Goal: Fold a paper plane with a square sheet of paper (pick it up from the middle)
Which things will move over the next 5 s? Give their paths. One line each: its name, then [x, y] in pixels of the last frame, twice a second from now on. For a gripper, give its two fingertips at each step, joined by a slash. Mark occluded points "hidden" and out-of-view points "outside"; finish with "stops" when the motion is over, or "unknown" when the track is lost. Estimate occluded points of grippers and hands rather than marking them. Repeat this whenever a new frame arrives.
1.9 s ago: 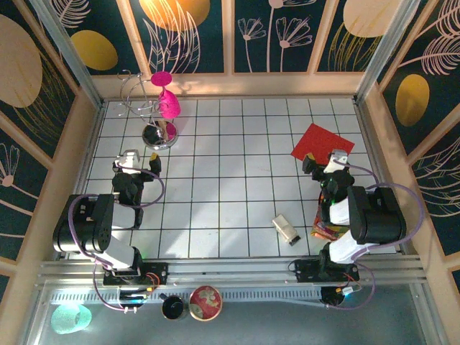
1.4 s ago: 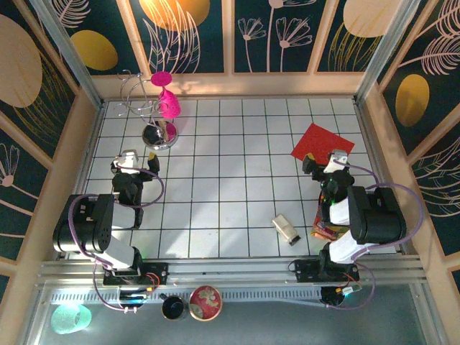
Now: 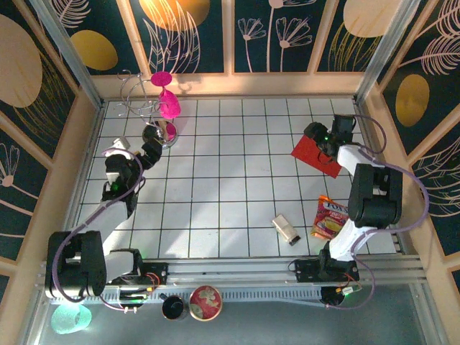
red square paper: [323, 149] [323, 149] [323, 149] [293, 149] [242, 168] [231, 173] [231, 173] [231, 174] [229, 173] [227, 171] [225, 172]
robot's left gripper: [139, 152]/[155, 140] [161, 156]/[175, 144] [178, 159]/[193, 147] [179, 160]/[193, 148] [177, 161]/[192, 149] [183, 162]/[195, 152] [208, 168]/[212, 165] [210, 175]/[212, 174] [210, 175]/[212, 174] [211, 174]/[214, 172] [210, 174]/[219, 164]
robot's right gripper: [308, 130]/[321, 142] [310, 133]/[319, 143] [311, 137]/[320, 147] [286, 138]/[297, 146] [221, 161]/[231, 167] [239, 150]/[245, 154] [243, 161]/[247, 163] [245, 165]/[249, 167] [242, 166]/[246, 168] [237, 165]/[240, 168] [234, 164]/[237, 166]

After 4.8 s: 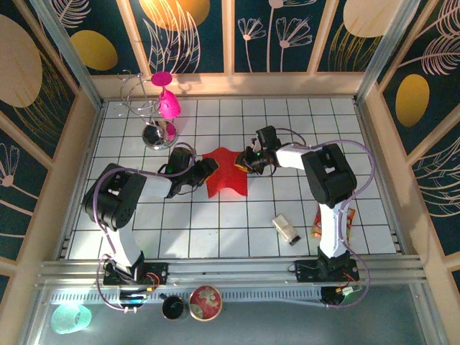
red square paper: [226, 171] [224, 172] [223, 173] [221, 175] [225, 150] [234, 147] [233, 147] [247, 139] [243, 159] [230, 178] [231, 178]
robot's left gripper: [211, 174]/[218, 167] [210, 174]/[220, 163] [210, 175]/[219, 167] [211, 176]/[215, 172] [222, 146]/[225, 144] [225, 146]/[227, 143] [222, 147]/[225, 145] [192, 161]/[203, 149] [182, 171]/[194, 160] [183, 183]/[195, 173] [199, 187]/[211, 179]
robot's right gripper: [235, 164]/[238, 167] [230, 164]/[234, 167] [222, 165]/[225, 168] [233, 161]/[237, 165] [241, 143]/[247, 151] [239, 143]/[240, 148] [242, 148]/[242, 149] [255, 135]/[255, 135] [236, 147]/[236, 147] [225, 172]/[225, 172] [228, 172]/[228, 172]

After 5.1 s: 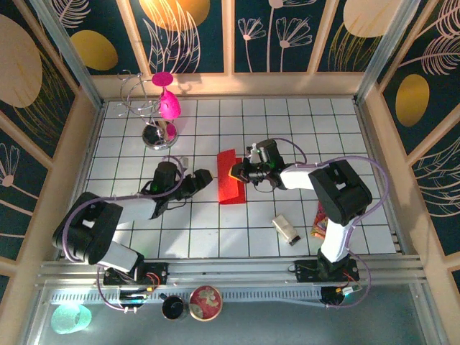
robot's left gripper: [201, 184]/[212, 177] [215, 176]/[224, 171] [220, 177]/[228, 173] [221, 178]/[227, 175] [220, 179]/[227, 176] stops
robot's right gripper: [229, 173]/[229, 173] [234, 172]/[234, 172] [235, 172]/[235, 172] [237, 174]/[241, 177] [250, 165]/[254, 168] [251, 167]/[254, 170] [251, 169]/[254, 171] [250, 169]/[253, 171] [246, 171]/[250, 173] [240, 176]/[241, 177] [240, 179]/[241, 180]

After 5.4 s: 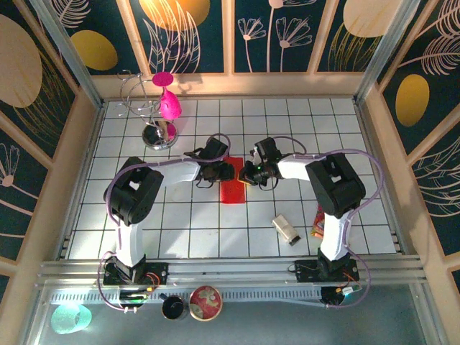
robot's left gripper: [220, 175]/[230, 174] [221, 162]/[226, 161] [231, 177]/[231, 176] [231, 178]/[232, 178] [231, 178]/[231, 178] [219, 178]/[219, 178] [216, 171]/[216, 171] [223, 177]/[223, 177] [205, 168]/[205, 168] [225, 168]/[225, 168] [211, 165]/[211, 165]

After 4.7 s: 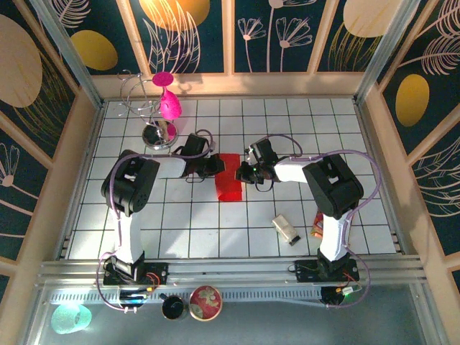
robot's left gripper: [223, 168]/[223, 168] [203, 161]/[203, 161] [227, 163]/[227, 163] [214, 157]/[214, 157] [207, 154]/[207, 154] [224, 157]/[224, 157] [218, 147]/[218, 147] [223, 167]/[223, 167] [227, 177]/[227, 177] [225, 185]/[225, 185] [212, 195]/[212, 195]

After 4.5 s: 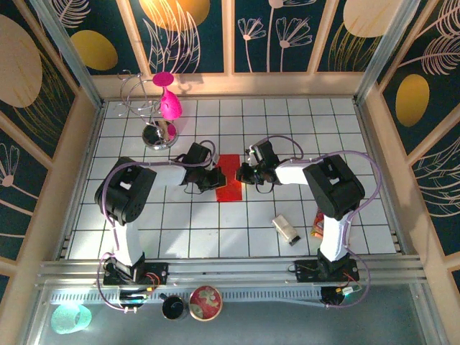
robot's left gripper: [225, 185]/[225, 185] [212, 195]/[212, 195] [226, 186]/[226, 186] [223, 198]/[223, 198] [214, 198]/[214, 198] [219, 182]/[222, 180] [221, 178]/[226, 175] stops
robot's right gripper: [238, 181]/[239, 181] [238, 181]/[239, 181] [238, 181]/[239, 181] [238, 181]/[239, 181] [238, 180]/[239, 180] [233, 167]/[238, 168] [248, 181]/[256, 186] [241, 189]/[249, 194] [238, 193]/[244, 197] [238, 191]/[242, 194] [239, 189]/[241, 191]

